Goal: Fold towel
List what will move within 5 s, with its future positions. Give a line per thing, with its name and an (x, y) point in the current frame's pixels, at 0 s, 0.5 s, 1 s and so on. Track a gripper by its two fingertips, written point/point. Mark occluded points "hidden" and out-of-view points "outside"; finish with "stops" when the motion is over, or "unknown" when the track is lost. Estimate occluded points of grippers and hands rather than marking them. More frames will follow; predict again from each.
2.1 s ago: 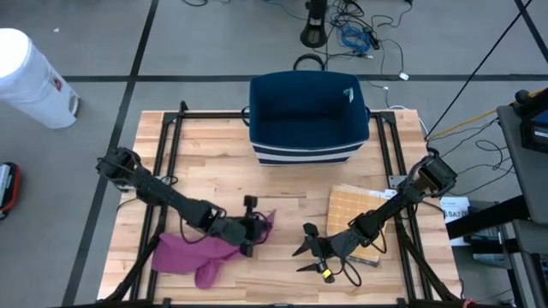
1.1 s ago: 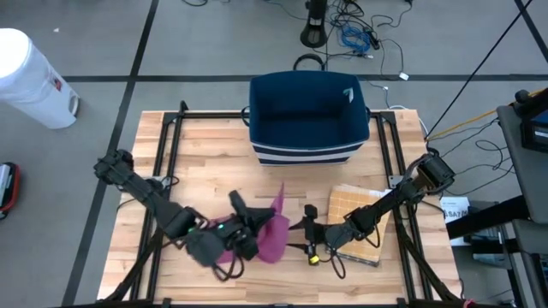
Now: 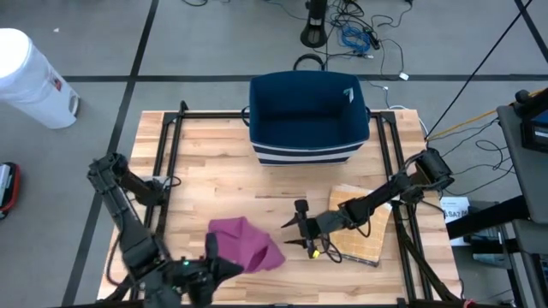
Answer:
purple towel: (244, 246) (242, 254) (242, 259) (242, 260) (242, 260) (242, 260) (253, 259) (272, 257) (281, 256) stops
robot's left gripper: (246, 267)/(246, 267) (228, 275)/(226, 281) (225, 258)/(223, 272) (233, 252)/(232, 265) (233, 254)/(232, 267) (234, 254)/(232, 267) (240, 256)/(238, 270) (252, 267)/(248, 281) (258, 267)/(253, 279) (267, 264)/(262, 274) (272, 267)/(266, 277)
robot's right gripper: (284, 241)/(281, 228) (284, 241)/(280, 228) (286, 245)/(281, 233) (280, 254)/(275, 242) (279, 254)/(275, 246) (284, 258)/(284, 258) (287, 259)/(287, 259) (305, 248)/(305, 248) (306, 241)/(306, 241) stops

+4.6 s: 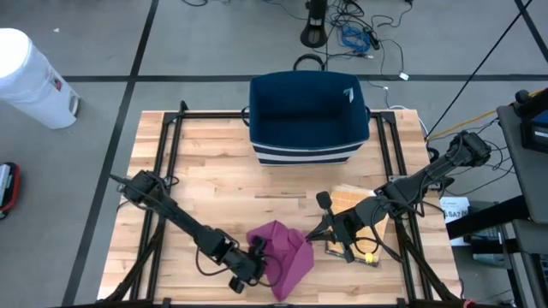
purple towel: (281, 256) (281, 256) (282, 253) (274, 242) (267, 231) (261, 222) (265, 217) (274, 213) stops
robot's left gripper: (267, 265)/(261, 276) (272, 269)/(266, 280) (275, 268)/(270, 277) (274, 272)/(274, 272) (272, 244)/(272, 244) (249, 214)/(249, 214) (241, 203)/(243, 207) (244, 203)/(247, 210) (256, 234)/(255, 241) stops
robot's right gripper: (305, 239)/(305, 239) (305, 239)/(305, 239) (305, 238)/(305, 238) (305, 238)/(305, 238) (309, 228)/(309, 228) (303, 205)/(303, 205) stops

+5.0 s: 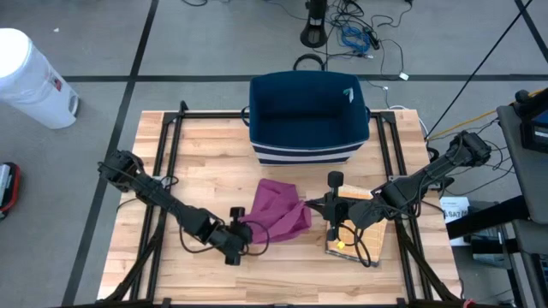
purple towel: (276, 214) (275, 214) (275, 213) (278, 222) (282, 230) (262, 234) (226, 236) (215, 237) (222, 238) (229, 239) (231, 239)
robot's left gripper: (253, 234)/(252, 240) (246, 230)/(245, 236) (246, 232)/(246, 233) (251, 223)/(251, 223) (245, 202)/(245, 202) (215, 207)/(215, 208) (225, 195)/(225, 195) (239, 189)/(239, 189) (241, 204)/(241, 204) (243, 212)/(243, 212) (250, 214)/(250, 214)
robot's right gripper: (305, 202)/(305, 202) (305, 202)/(305, 202) (305, 202)/(305, 202) (304, 203)/(304, 203) (315, 211)/(315, 211) (358, 239)/(358, 239) (343, 211)/(343, 211) (312, 231)/(310, 219) (282, 232)/(281, 221) (266, 250)/(262, 239) (260, 243)/(256, 232)

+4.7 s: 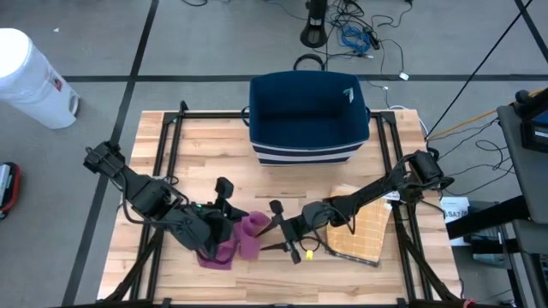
purple towel: (231, 240) (231, 239) (232, 238) (232, 238) (232, 238) (232, 238) (234, 239) (250, 237) (257, 237) (260, 236) (261, 236)
robot's right gripper: (260, 248)/(256, 237) (261, 247)/(257, 236) (257, 250)/(253, 239) (263, 252)/(259, 242) (264, 249)/(263, 245) (265, 249)/(264, 246) (274, 250)/(274, 250) (296, 242)/(296, 242) (313, 239)/(313, 239) stops

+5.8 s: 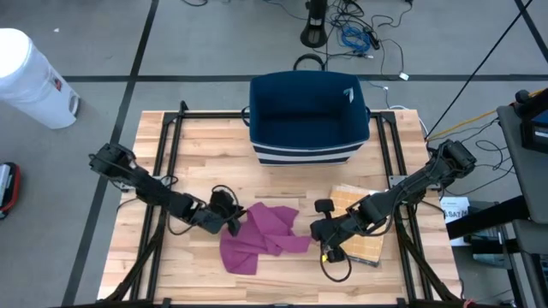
purple towel: (261, 236) (261, 237) (262, 240) (269, 245) (276, 250) (259, 247) (225, 254) stops
robot's left gripper: (243, 208)/(246, 211) (253, 214)/(255, 218) (256, 218)/(256, 218) (251, 239)/(251, 239) (218, 237)/(218, 237) (187, 235)/(187, 235) (196, 234)/(196, 234) (200, 243)/(200, 243) (203, 239)/(203, 239) (207, 234)/(207, 234) (208, 232)/(208, 232)
robot's right gripper: (312, 236)/(312, 236) (311, 236)/(311, 236) (311, 235)/(311, 235) (312, 241)/(312, 241) (330, 241)/(330, 241) (358, 243)/(358, 243) (325, 228)/(324, 225) (275, 240)/(271, 227) (256, 259)/(250, 248) (242, 261)/(237, 251) (240, 267)/(235, 257)

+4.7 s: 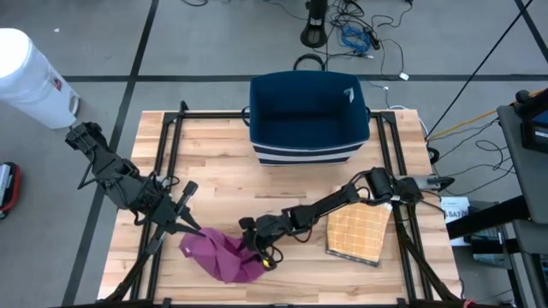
purple towel: (224, 255) (224, 253) (224, 253) (236, 252) (262, 253) (270, 257) (265, 246) (265, 226) (264, 221) stops
robot's left gripper: (207, 234)/(207, 234) (210, 229)/(210, 229) (210, 229)/(210, 229) (209, 230)/(209, 230) (203, 237)/(203, 237) (188, 250)/(188, 250) (217, 218)/(217, 218) (231, 175)/(231, 175) (238, 177)/(238, 177) (229, 171)/(229, 171) (230, 162)/(230, 162)
robot's right gripper: (240, 262)/(235, 252) (240, 267)/(236, 260) (242, 263)/(242, 262) (258, 246)/(258, 246) (307, 239)/(307, 239) (337, 247)/(337, 247) (320, 216)/(320, 216) (308, 175)/(308, 175) (308, 173)/(308, 173) (310, 184)/(310, 184) (314, 179)/(314, 179)

